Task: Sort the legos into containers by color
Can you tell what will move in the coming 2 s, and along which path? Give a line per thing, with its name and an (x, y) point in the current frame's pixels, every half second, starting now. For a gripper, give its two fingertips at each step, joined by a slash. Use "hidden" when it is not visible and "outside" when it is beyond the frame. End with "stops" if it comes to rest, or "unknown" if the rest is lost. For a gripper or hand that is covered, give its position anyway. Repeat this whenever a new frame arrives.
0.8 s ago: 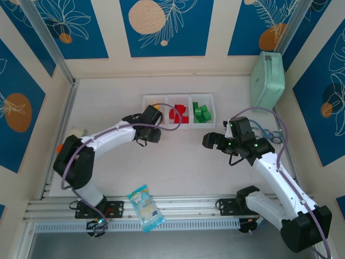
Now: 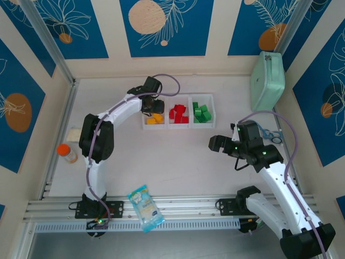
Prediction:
robot's left gripper: (152, 109)/(160, 109) (132, 111)/(148, 112) (94, 139)/(115, 136) (94, 138)/(115, 137) (99, 125)/(118, 125)
robot's right gripper: (213, 143)/(231, 147) (213, 143)/(231, 148) (224, 135)/(243, 136) (218, 130)/(237, 128) (220, 122)/(237, 120)

